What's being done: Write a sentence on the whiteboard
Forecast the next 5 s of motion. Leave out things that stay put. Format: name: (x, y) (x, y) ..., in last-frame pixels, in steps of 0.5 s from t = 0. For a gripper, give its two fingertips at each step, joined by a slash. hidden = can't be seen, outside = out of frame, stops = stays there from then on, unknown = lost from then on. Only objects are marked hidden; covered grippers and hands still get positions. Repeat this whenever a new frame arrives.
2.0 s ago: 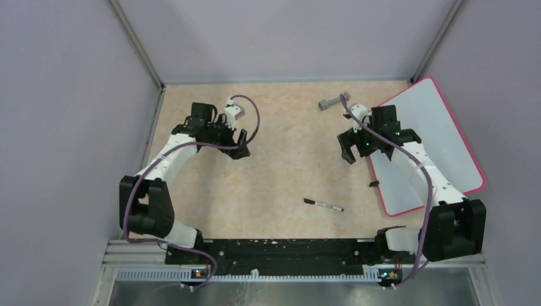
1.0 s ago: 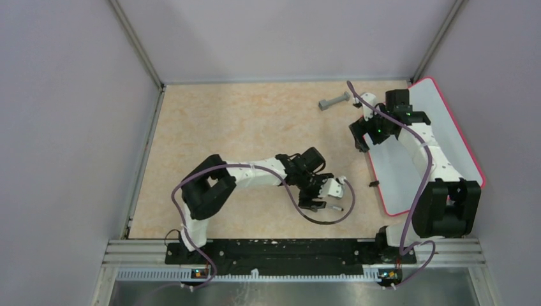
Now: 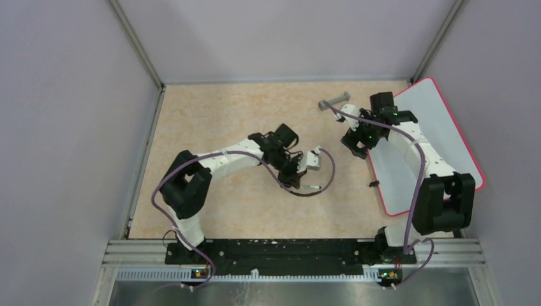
red-framed whiteboard: (420, 148) (420, 148) (420, 148) (409, 145) (376, 138) (351, 132) stops
white marker pen: (303, 186) (277, 165) (263, 152) (254, 146) (244, 139) (236, 134) stops
black marker cap: (287, 185) (261, 173) (249, 163) (241, 158) (233, 152) (226, 149) stops
robot's left gripper: (299, 187)/(299, 187) (273, 166)/(273, 166) (260, 154)/(260, 154) (250, 147)/(250, 147) (241, 140)/(241, 140) (233, 137)/(233, 137) stops
robot's right gripper: (354, 153)/(365, 135) (357, 155)/(360, 140) (362, 154)/(361, 143) (359, 150)/(359, 149) (321, 156)/(321, 155) (308, 161)/(307, 160) (305, 163)/(302, 153) (300, 161)/(306, 157) (303, 164)/(313, 163) (304, 160)/(313, 161) (310, 160)/(313, 161)

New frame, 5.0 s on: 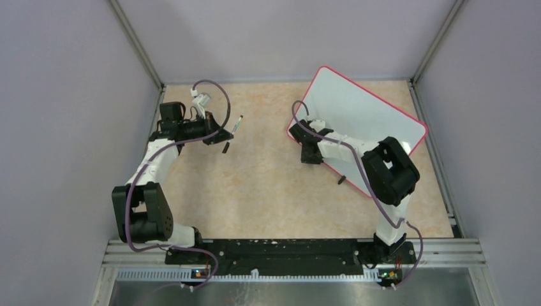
red-framed whiteboard: (353, 132) (355, 120) (357, 117) (352, 116) (322, 119) (297, 132) (296, 133) (295, 134) (295, 134) (292, 139) (284, 156)
white marker pen: (233, 133) (233, 133) (233, 133) (233, 133) (230, 130) (219, 120) (212, 110) (208, 103) stops
black marker cap: (226, 148) (225, 148) (225, 148) (225, 148) (222, 146) (214, 137) (208, 128) (204, 121) stops
robot's left gripper: (232, 135)/(232, 135) (231, 134)/(231, 134) (231, 134)/(231, 134) (231, 134)/(231, 134) (229, 133)/(229, 133) (214, 121)/(214, 121) (207, 108)/(207, 108) (206, 105)/(206, 105) stops
robot's right gripper: (310, 160)/(313, 161) (318, 162)/(321, 162) (326, 163)/(334, 161) (330, 160)/(330, 160) (317, 166)/(317, 166) (298, 184)/(303, 182) (314, 169)/(324, 163) (330, 169)/(339, 163) (331, 166)/(336, 162) (332, 169)/(332, 169) (326, 180)/(326, 180)

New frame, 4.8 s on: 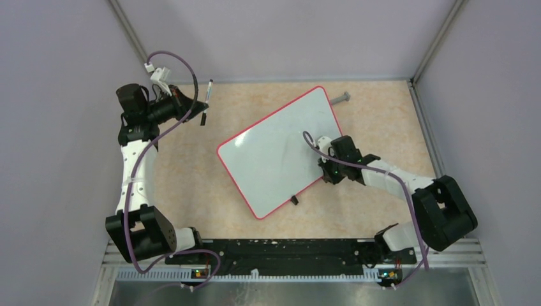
red-framed whiteboard: (284, 151) (285, 166) stops
white marker pen: (207, 101) (207, 101) (207, 100) (208, 99) (217, 97) (248, 97) (270, 116) (284, 125) (286, 128) stops
black marker cap: (203, 119) (203, 119) (203, 118) (204, 118) (211, 115) (235, 113) (253, 126) (265, 131) (267, 133) stops
robot's left gripper: (206, 103)/(206, 103) (206, 103)/(206, 103) (206, 102)/(206, 102) (208, 103)/(208, 103) (212, 98)/(212, 98) (244, 97)/(244, 97) (266, 119)/(266, 119) (279, 127)/(279, 127) (286, 130)/(286, 130) (293, 131)/(293, 131) (290, 125)/(292, 136)
robot's right gripper: (326, 177)/(326, 177) (331, 186)/(331, 186) (332, 197)/(334, 193) (329, 208)/(334, 195) (324, 199)/(328, 183) (307, 160)/(318, 138) (306, 143)/(313, 128) (300, 138)/(307, 129) (298, 130)/(303, 127) (297, 127)/(300, 126) (298, 126)/(298, 126)

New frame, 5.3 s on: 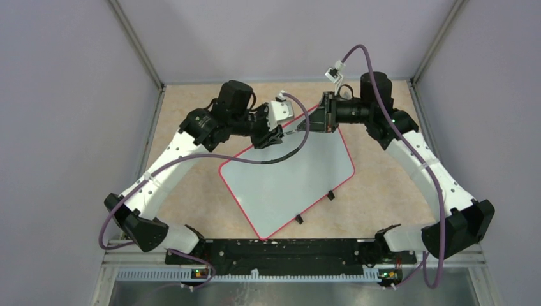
white marker pen: (287, 134) (287, 134) (288, 134) (289, 135) (290, 135) (292, 135) (295, 136) (298, 139) stops
black marker cap: (269, 138) (269, 139) (270, 139) (271, 139) (272, 139) (275, 138) (280, 138) (283, 140) (282, 144) stops
robot's left gripper: (279, 131)/(282, 141) (282, 138)/(282, 141) (280, 137)/(281, 140) (283, 141)/(283, 144) (284, 142)/(285, 145) (283, 142)/(283, 145) (276, 127)/(278, 143) (284, 138)/(284, 145) (284, 146)/(284, 146) (285, 150)/(285, 150) (285, 150)/(285, 151)
robot's right gripper: (298, 127)/(299, 127) (299, 127)/(299, 127) (298, 133)/(301, 130) (296, 137)/(298, 135) (293, 140)/(295, 138) (293, 138)/(294, 138) (295, 136)/(295, 136) (296, 139)/(296, 138) (297, 144)/(298, 141) stops

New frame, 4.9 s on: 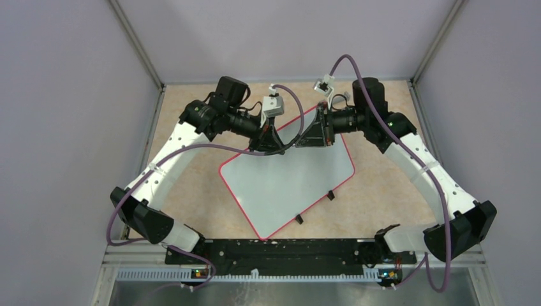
white marker pen: (297, 144) (303, 138) (321, 109) (329, 119) (330, 132) (324, 138) (322, 139) stops
black marker cap: (281, 147) (283, 142) (268, 141) hidden hidden (201, 177) stops
robot's left gripper: (285, 150)/(285, 151) (283, 143)/(283, 143) (245, 123)/(246, 123) (199, 146)/(199, 147) (198, 168)/(199, 168) (199, 175)/(201, 175) (198, 175)/(203, 176) (198, 161)/(208, 164) (229, 160)/(233, 162) (243, 172)/(246, 173) (261, 173)/(264, 174)
robot's right gripper: (295, 144)/(295, 144) (299, 136)/(300, 135) (323, 104)/(324, 103) (332, 118)/(333, 118) (329, 132)/(329, 132) (322, 137)/(322, 136) stops

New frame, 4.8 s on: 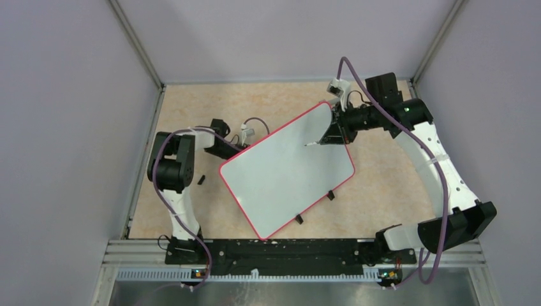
red-framed whiteboard: (287, 170) (287, 170) (287, 170) (287, 170) (287, 170) (287, 170) (289, 169) (298, 166) (304, 162) stops
white marker pen: (321, 142) (322, 142) (322, 142) (323, 142) (323, 142) (323, 141) (324, 141) (324, 141) (317, 145) (302, 155) (295, 155)
robot's left gripper: (254, 174)/(257, 175) (272, 171)/(274, 172) (281, 173)/(284, 174) (250, 179)/(251, 179) (246, 197)/(247, 197) (257, 195)/(259, 196) (272, 196)/(274, 195) (283, 193)/(284, 193) (278, 168)/(281, 169) (223, 133)/(229, 134) (235, 146)/(238, 149)
robot's right gripper: (320, 141)/(321, 141) (321, 141)/(322, 141) (322, 141)/(322, 140) (322, 140)/(322, 140) (322, 140)/(323, 140) (323, 140)/(323, 140) (323, 140)/(324, 139) (323, 139)/(324, 139) (321, 141)/(321, 141) (301, 153)/(301, 153) (291, 153)/(291, 153)

